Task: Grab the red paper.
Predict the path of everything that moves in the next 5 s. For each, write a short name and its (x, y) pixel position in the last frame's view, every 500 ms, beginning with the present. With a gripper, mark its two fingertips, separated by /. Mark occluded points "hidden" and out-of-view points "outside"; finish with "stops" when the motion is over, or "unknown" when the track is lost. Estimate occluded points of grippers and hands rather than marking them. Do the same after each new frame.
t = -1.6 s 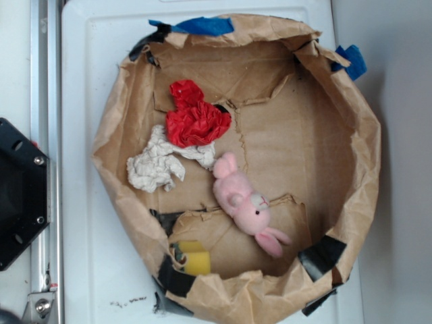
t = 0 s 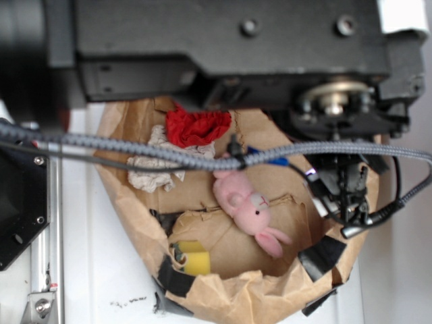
crumpled red paper: (195, 117) (195, 117) (195, 117) (195, 117) (195, 117) (195, 117) (195, 117) (195, 117) (194, 122) (192, 127) (190, 132)
crumpled white paper: (165, 159) (165, 159) (165, 159) (165, 159) (165, 159) (166, 159) (167, 159) (169, 159) (169, 165) (169, 174) (169, 182)
black robot gripper: (313, 181)/(302, 130) (279, 175)/(267, 127) (251, 167)/(237, 121) (233, 155)/(216, 110) (216, 147)/(197, 103) (213, 147)/(200, 102) (212, 148)/(201, 102) (211, 151)/(200, 105) (211, 150)/(202, 112) (211, 148)/(204, 119) (211, 146)/(207, 127)

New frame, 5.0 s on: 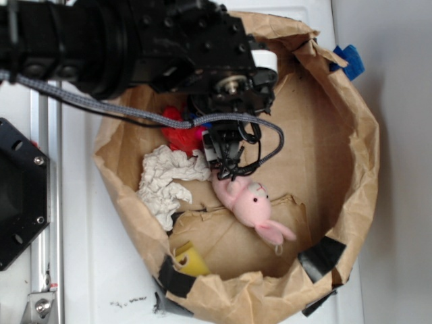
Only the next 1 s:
crumpled red paper: (190, 132) (205, 136) (219, 147)
black robot gripper: (211, 146)/(207, 127) (227, 146)/(223, 129) (243, 154)/(238, 136)

